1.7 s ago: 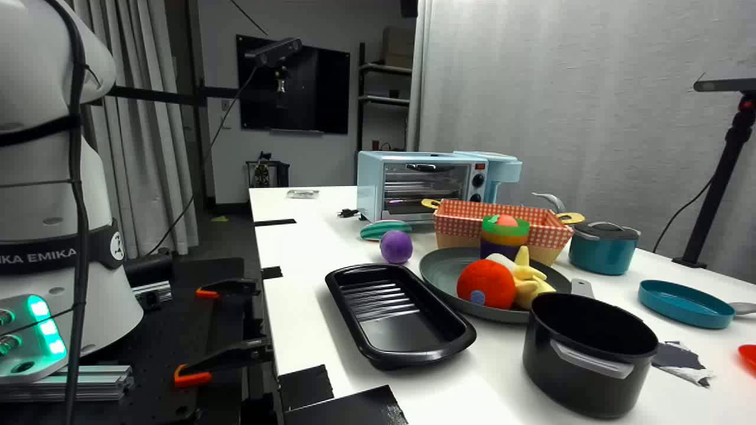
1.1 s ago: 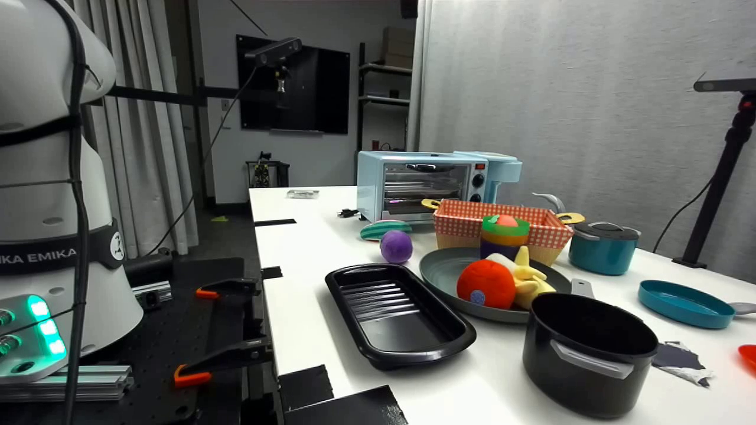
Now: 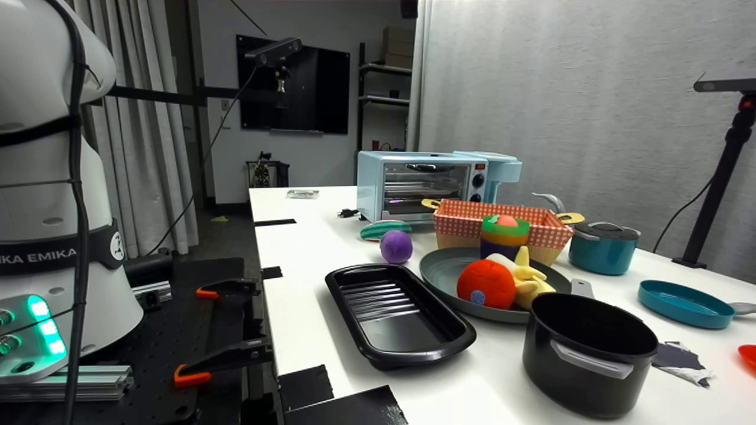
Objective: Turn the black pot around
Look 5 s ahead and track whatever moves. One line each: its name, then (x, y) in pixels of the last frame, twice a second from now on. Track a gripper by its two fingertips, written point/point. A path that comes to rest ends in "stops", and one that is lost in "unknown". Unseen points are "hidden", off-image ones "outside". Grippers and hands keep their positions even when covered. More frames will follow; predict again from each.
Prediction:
gripper: outside/(412, 17) outside/(412, 17) outside/(412, 18) outside/(413, 18) outside/(411, 20) outside/(411, 20) outside/(410, 23) (454, 29)/(421, 52) (468, 79)/(442, 92) (490, 114)/(468, 120) (502, 146)/(480, 146)

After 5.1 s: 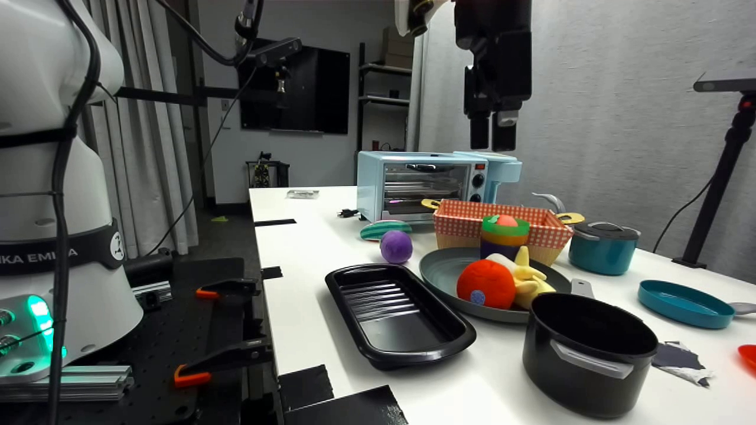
black pot with grey handles: (589, 353) (589, 353) (589, 353) (589, 353) (589, 353) (589, 353) (589, 353) (589, 353) (592, 354) (614, 361) (638, 366)
gripper: (503, 150)/(481, 150) (527, 181)/(485, 174) (536, 189)/(491, 181) (533, 207)/(488, 196) (557, 241)/(507, 223) (595, 282)/(538, 256) (620, 302)/(559, 272) (613, 319)/(556, 286) (604, 328)/(551, 295) (585, 332)/(560, 315) (594, 322)/(589, 318)

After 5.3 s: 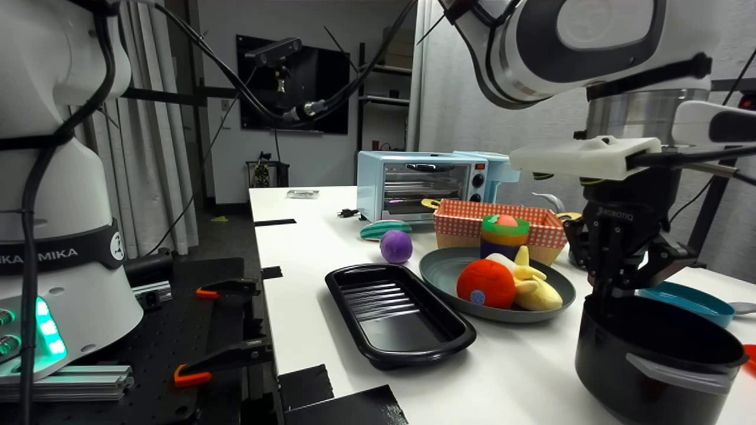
black pot with grey handles: (658, 360) (660, 314) (644, 286) (599, 272) (561, 261) (554, 253) (592, 275) (640, 305) (663, 333) (648, 356) (646, 355)
gripper: (608, 315)/(602, 311) (607, 275)/(600, 273) (587, 260)/(579, 258) (553, 249)/(546, 247) (528, 240)/(523, 238) (525, 235)/(521, 234) (595, 250)/(592, 250) (636, 282)/(632, 283) (628, 314)/(624, 315) (618, 328)/(604, 331) (634, 317)/(590, 323)

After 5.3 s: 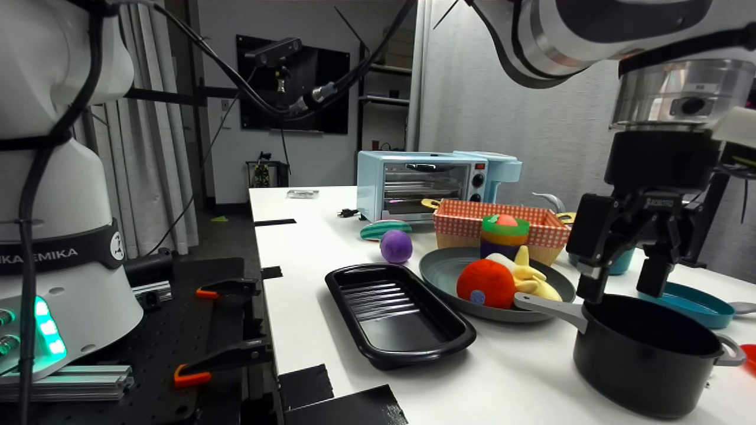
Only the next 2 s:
gripper: (647, 296)/(591, 301) (630, 241)/(559, 238) (570, 186)/(503, 177) (547, 163)/(487, 157) (520, 158)/(467, 152)

